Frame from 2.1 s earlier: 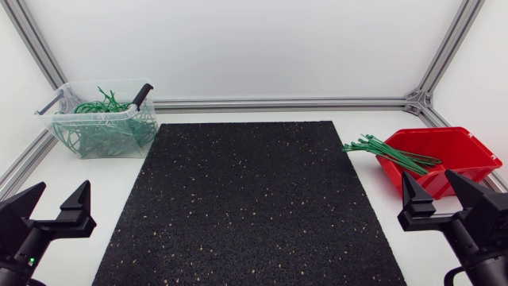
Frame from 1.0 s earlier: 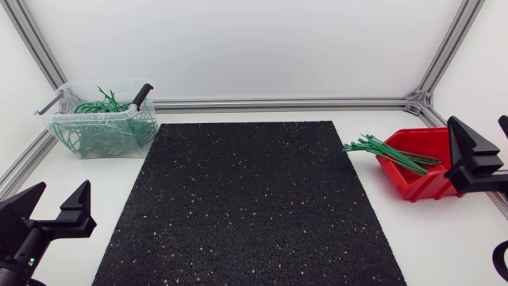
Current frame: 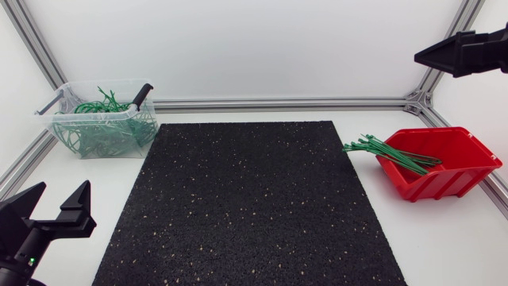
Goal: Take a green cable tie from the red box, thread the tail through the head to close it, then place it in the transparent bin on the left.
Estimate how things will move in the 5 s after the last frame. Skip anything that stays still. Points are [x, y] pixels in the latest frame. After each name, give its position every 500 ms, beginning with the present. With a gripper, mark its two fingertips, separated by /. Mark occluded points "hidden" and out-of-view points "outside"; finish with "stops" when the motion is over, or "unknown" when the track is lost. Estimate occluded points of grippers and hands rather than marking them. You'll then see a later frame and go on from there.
green cable tie: [396, 153] [396, 153] [396, 153] [396, 153] [396, 153] [396, 153] [396, 152] [396, 150] [396, 148] [404, 134] [403, 119]
robot's right gripper: [408, 58]/[443, 52] [394, 91]/[412, 69] [378, 131]/[382, 104] [367, 148]/[366, 129] [359, 152]/[359, 141] [357, 152]/[357, 145] [357, 149]/[357, 147] [360, 148]/[360, 148] [368, 133]/[368, 133] [375, 118]/[375, 118] [439, 55]/[439, 55]

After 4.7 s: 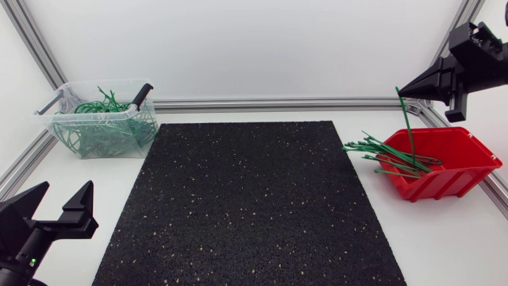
green cable tie: [408, 127] [400, 113] [392, 99] [375, 91] [324, 106] [289, 131] [254, 157] [242, 160] [258, 155] [264, 164] [255, 183]
robot's right gripper: [395, 96]/[395, 96] [463, 30]/[463, 30] outside outside [342, 7]/[342, 7] [272, 46]/[272, 46] [239, 100]/[239, 100] [230, 105]/[230, 105] [239, 88]/[239, 88] [223, 140]/[223, 140] [210, 178]/[210, 178]

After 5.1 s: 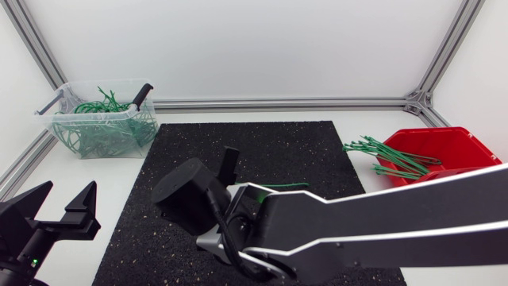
green cable tie: [253, 187] [251, 195] [249, 199] [249, 199] [249, 199] [249, 199] [249, 199] [249, 199] [249, 199] [251, 185] [246, 175]
robot's left gripper: [54, 184]/[101, 184] [54, 184]/[101, 184] [56, 184]/[102, 185] [56, 184]/[102, 185] [60, 186]/[105, 187] [74, 179]/[117, 182] [101, 168]/[137, 175] [134, 166]/[163, 187] [159, 166]/[180, 189] [166, 164]/[185, 187] [178, 163]/[193, 184]
robot's right gripper: [206, 180]/[206, 180] [198, 198]/[199, 195] [195, 215]/[199, 200] [227, 193]/[240, 167] [270, 193]/[278, 161] [288, 192]/[290, 163] [294, 190]/[292, 168] [293, 189]/[290, 173] [293, 188]/[292, 182] [295, 185]/[294, 183] [294, 168]/[294, 166]

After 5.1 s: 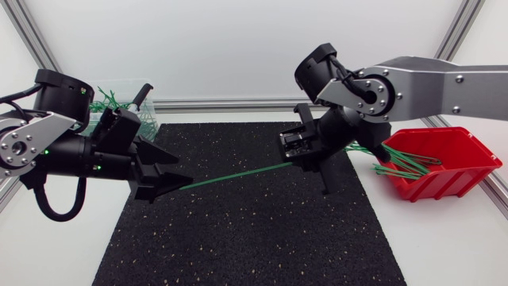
green cable tie: [245, 173] [223, 179] [203, 188] [201, 190] [203, 190] [204, 188] [204, 175] [209, 143] [215, 118] [221, 122] [216, 113]
robot's left gripper: [180, 162]/[194, 184] [193, 159]/[199, 184] [210, 170]/[210, 198] [219, 169]/[219, 187] [221, 176]/[221, 186] [226, 184]/[226, 187] [229, 184]/[229, 185] [226, 141]/[226, 141] [237, 99]/[237, 99] [241, 101]/[241, 101] [229, 82]/[229, 82]
robot's right gripper: [293, 166]/[292, 164] [279, 164]/[278, 161] [263, 164]/[261, 161] [257, 168]/[256, 165] [255, 168]/[254, 165] [255, 168]/[253, 165] [254, 166]/[251, 159] [275, 139]/[278, 105] [262, 158]/[266, 133] [234, 154]/[236, 141] [219, 144]/[221, 135]

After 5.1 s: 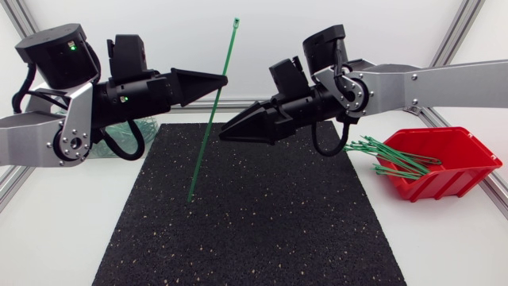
green cable tie: [214, 110] [217, 117] [218, 119] [220, 118] [221, 130] [231, 146] [238, 162] [238, 176] [239, 181] stops
robot's left gripper: [228, 81]/[228, 81] [231, 86]/[231, 86] [231, 86]/[231, 86] [232, 88]/[232, 88] [220, 90]/[223, 86] [202, 100]/[201, 97] [219, 123]/[218, 127] [229, 132]/[229, 137] [230, 129]/[231, 133] [229, 123]/[230, 126] [233, 122]/[234, 124]
robot's right gripper: [216, 139]/[219, 130] [214, 129]/[217, 124] [212, 121]/[213, 120] [211, 121]/[211, 121] [214, 131]/[214, 131] [227, 157]/[227, 157] [233, 170]/[233, 170] [234, 187]/[234, 187] [234, 192]/[234, 192] stops

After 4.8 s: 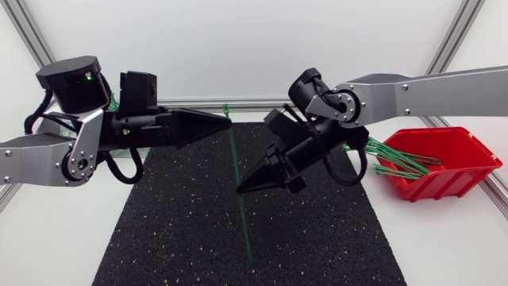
green cable tie: [239, 183] [238, 182] [237, 180] [238, 181] [233, 180] [223, 177] [214, 177] [208, 181] [203, 186] [197, 192] [193, 198]
robot's left gripper: [232, 123]/[233, 125] [233, 120]/[234, 121] [232, 117]/[233, 118] [232, 117]/[233, 117] [231, 113]/[231, 113] [212, 94]/[212, 94] [204, 107]/[204, 107] [204, 124]/[204, 124] [204, 120]/[204, 120] [205, 120]/[205, 120] [205, 127]/[205, 127]
robot's right gripper: [234, 193]/[234, 193] [233, 192]/[233, 192] [233, 190]/[233, 190] [234, 192]/[234, 192] [234, 192]/[234, 188] [257, 189]/[261, 164] [264, 216]/[264, 170] [262, 206]/[255, 158] [254, 203]/[240, 161] [226, 206]/[206, 170] [222, 215]/[197, 191]

